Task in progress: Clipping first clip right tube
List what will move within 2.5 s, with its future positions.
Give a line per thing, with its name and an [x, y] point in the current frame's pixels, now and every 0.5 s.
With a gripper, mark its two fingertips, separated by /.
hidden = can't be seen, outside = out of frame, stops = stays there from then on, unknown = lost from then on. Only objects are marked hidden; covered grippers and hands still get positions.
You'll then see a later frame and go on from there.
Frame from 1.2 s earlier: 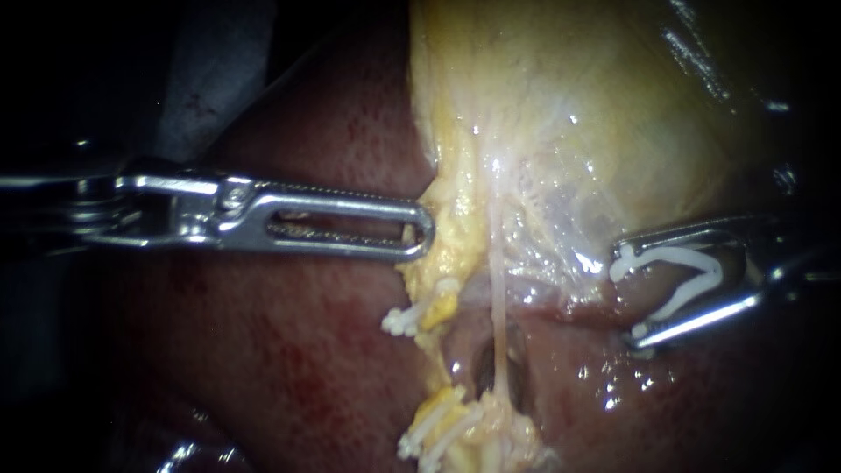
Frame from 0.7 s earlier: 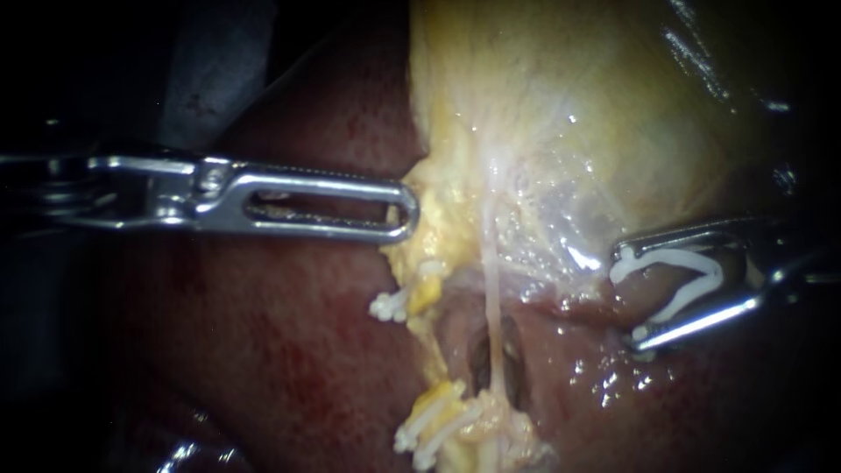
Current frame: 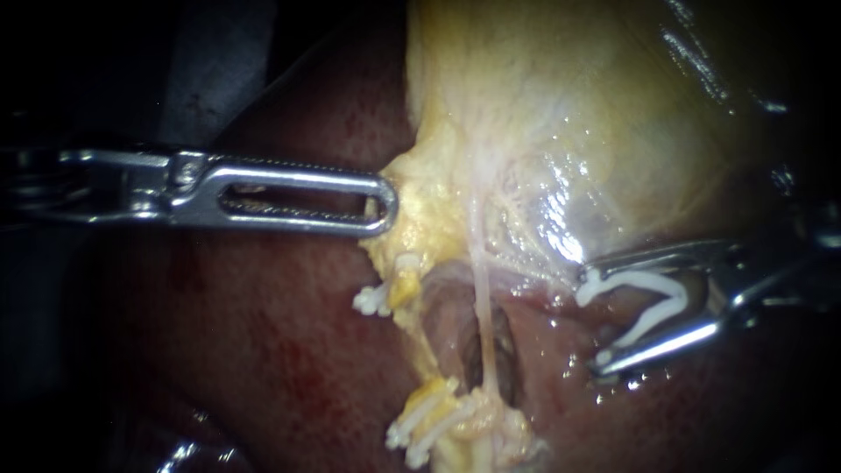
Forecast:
white surgical clip: [632, 313] [565, 353] [531, 357] [507, 356] [501, 361] [500, 368]
right gripper: [578, 273]/[593, 373] [517, 313]/[523, 409] [489, 320]/[490, 409] [464, 325]/[467, 402] [457, 342]/[459, 401] [454, 369]/[456, 395]

